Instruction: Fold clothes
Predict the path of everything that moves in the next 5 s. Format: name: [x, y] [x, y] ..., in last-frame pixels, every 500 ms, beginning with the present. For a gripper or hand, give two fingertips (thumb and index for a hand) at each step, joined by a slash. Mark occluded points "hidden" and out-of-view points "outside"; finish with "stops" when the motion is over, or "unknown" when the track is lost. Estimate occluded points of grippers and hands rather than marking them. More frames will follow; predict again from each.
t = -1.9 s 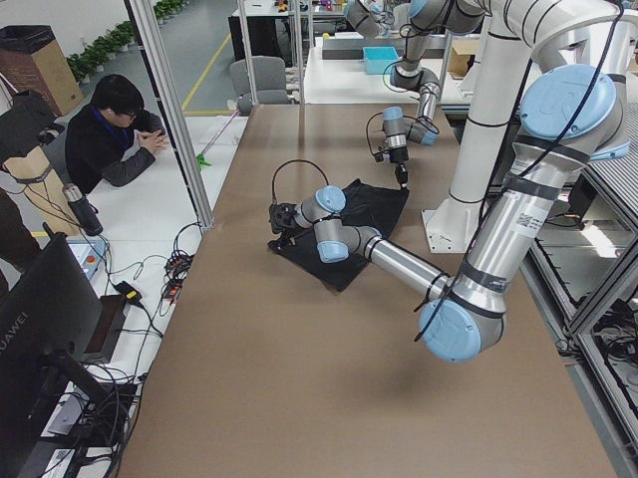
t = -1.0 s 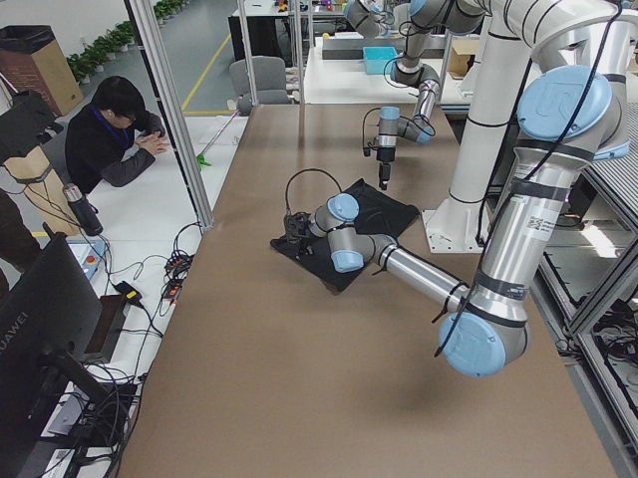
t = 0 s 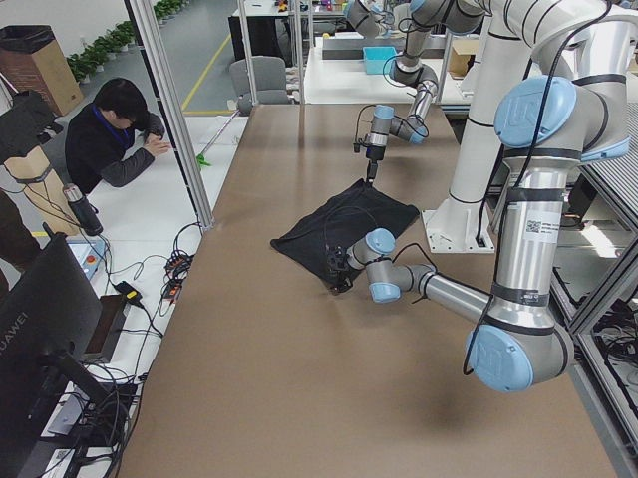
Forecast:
black garment: [344, 232] [344, 232] [344, 231] [341, 229] [334, 227] [327, 226] [322, 224] stops
left gripper: [332, 293]/[340, 287] [338, 293]/[343, 289] [343, 291]/[346, 289] [336, 281]/[339, 279] [310, 264]/[313, 262] [285, 247]/[288, 245] [265, 234]/[268, 231] [260, 233]/[264, 229] [254, 232]/[261, 226] [254, 234]/[261, 227] [262, 242]/[268, 235]
right gripper: [366, 184]/[371, 186] [366, 184]/[370, 185] [366, 183]/[369, 184] [366, 184]/[369, 185] [365, 185]/[368, 186] [364, 186]/[367, 187] [362, 187]/[365, 188] [355, 184]/[358, 186] [347, 182]/[351, 184] [333, 183]/[337, 186] [307, 189]/[311, 193]

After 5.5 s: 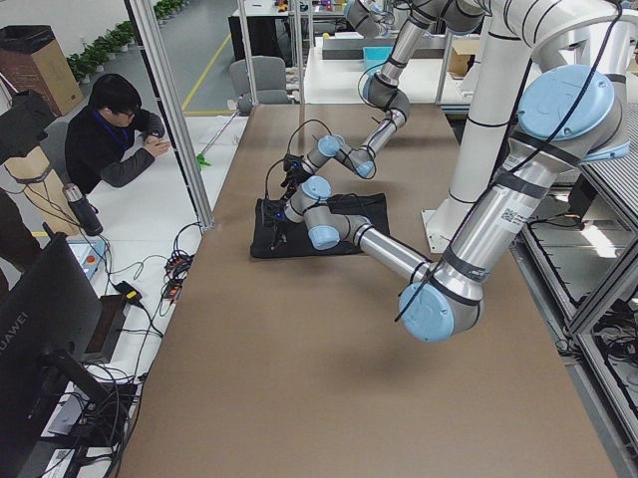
right gripper: [281, 196]/[285, 200] [280, 202]/[284, 206] [280, 205]/[283, 209] [281, 207]/[284, 210] [280, 207]/[283, 209] [279, 205]/[282, 207] [278, 201]/[281, 203] [277, 191]/[280, 193] [283, 185]/[287, 188] [289, 180]/[293, 184] [292, 182]/[297, 186]

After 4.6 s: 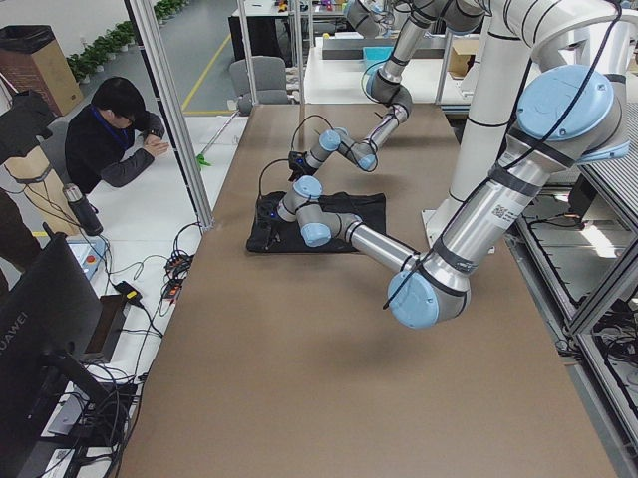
right gripper: [289, 179]/[294, 183] [293, 182]/[297, 186] [297, 185]/[300, 188] [302, 181]/[305, 184] [303, 180]/[307, 182] [303, 180]/[306, 182] [306, 179]/[310, 181] [314, 178]/[319, 180] [323, 177]/[328, 179] [324, 181]/[329, 183] [324, 184]/[329, 186]

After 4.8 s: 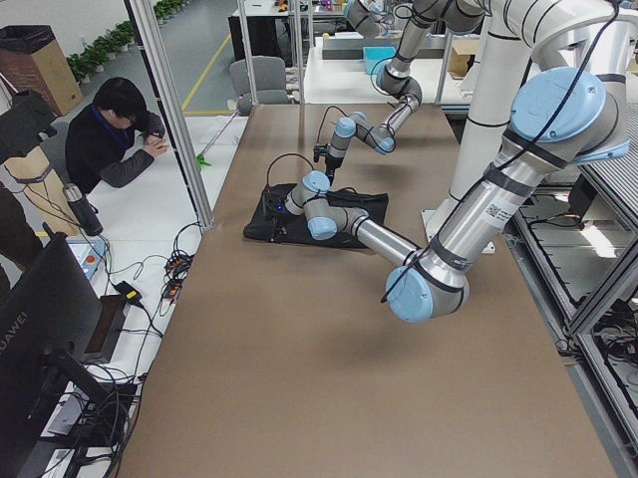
right gripper: [325, 183]/[330, 185] [324, 186]/[329, 188] [323, 188]/[328, 190] [323, 190]/[327, 191] [324, 189]/[328, 190] [326, 186]/[330, 187] [329, 184]/[333, 185] [332, 181]/[336, 183] [340, 183]/[344, 185] [352, 187]/[357, 189] [362, 193]/[367, 196]
hand on the left: [158, 138]/[166, 142] [158, 138]/[166, 142] [156, 138]/[164, 140] [152, 136]/[159, 136] [152, 136]/[160, 135] [154, 137]/[162, 137] [154, 138]/[162, 137] [154, 139]/[162, 138] [150, 138]/[159, 138] [143, 135]/[153, 137] [139, 133]/[149, 137]
hand on the right: [153, 136]/[148, 141] [153, 136]/[148, 141] [151, 136]/[146, 140] [148, 134]/[143, 138] [149, 134]/[145, 139] [151, 134]/[148, 139] [152, 134]/[149, 139] [152, 134]/[150, 139] [149, 134]/[145, 139] [142, 135]/[136, 139] [138, 136]/[131, 141]

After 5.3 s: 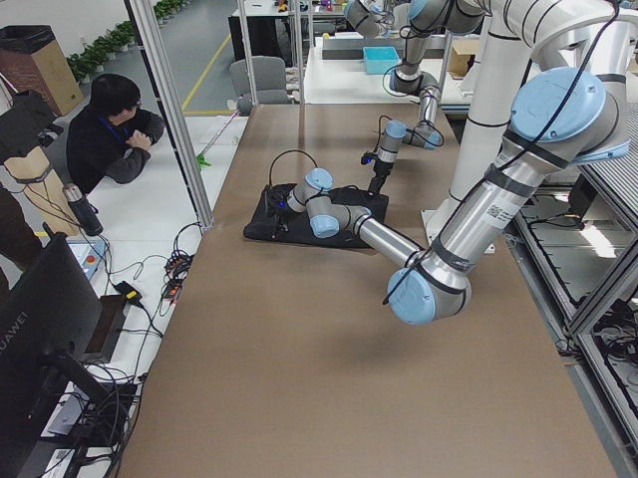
left gripper: [273, 238]/[279, 232] [272, 239]/[278, 233] [272, 240]/[278, 234] [279, 238]/[285, 232] [300, 234]/[306, 228] [322, 233]/[329, 227] [349, 248]/[356, 241] [370, 258]/[376, 251] [375, 258]/[379, 253] [379, 258]/[382, 254] [380, 251]/[383, 249]

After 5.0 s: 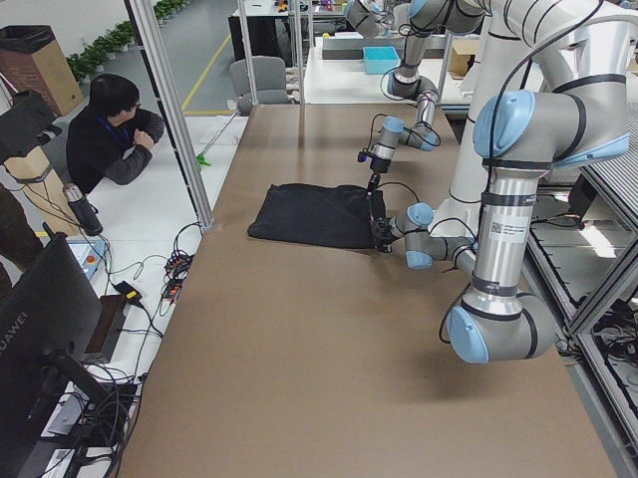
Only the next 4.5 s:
black garment: [319, 216] [320, 214] [330, 212] [342, 208] [337, 210] [331, 212] [326, 214] stops
left gripper: [380, 251]/[383, 249] [383, 242]/[386, 240] [394, 225]/[397, 223] [406, 207]/[409, 205] [383, 209]/[386, 208] [354, 214]/[357, 212] [331, 218]/[335, 215] [323, 216]/[330, 212] [307, 219]/[315, 213] [291, 224]/[299, 217]
right gripper: [367, 196]/[370, 197] [368, 195]/[371, 196] [379, 184]/[382, 185] [393, 170]/[396, 171] [373, 171]/[376, 172] [349, 174]/[352, 176] [330, 176]/[333, 178] [327, 177]/[330, 179] [330, 179]/[334, 182] [340, 187]/[345, 190]
hand on the left: [138, 131]/[150, 137] [138, 132]/[150, 137] [139, 124]/[148, 125] [140, 113]/[145, 110] [137, 112]/[142, 109] [133, 113]/[138, 110] [130, 114]/[135, 111] [128, 114]/[134, 111] [129, 112]/[136, 109] [135, 105]/[142, 100]
hand on the right: [138, 137]/[133, 142] [138, 137]/[133, 142] [139, 129]/[134, 133] [140, 118]/[136, 122] [138, 117]/[134, 121] [136, 117]/[132, 122] [133, 117]/[129, 122] [132, 117]/[128, 122] [135, 115]/[131, 118] [145, 106]/[142, 103]

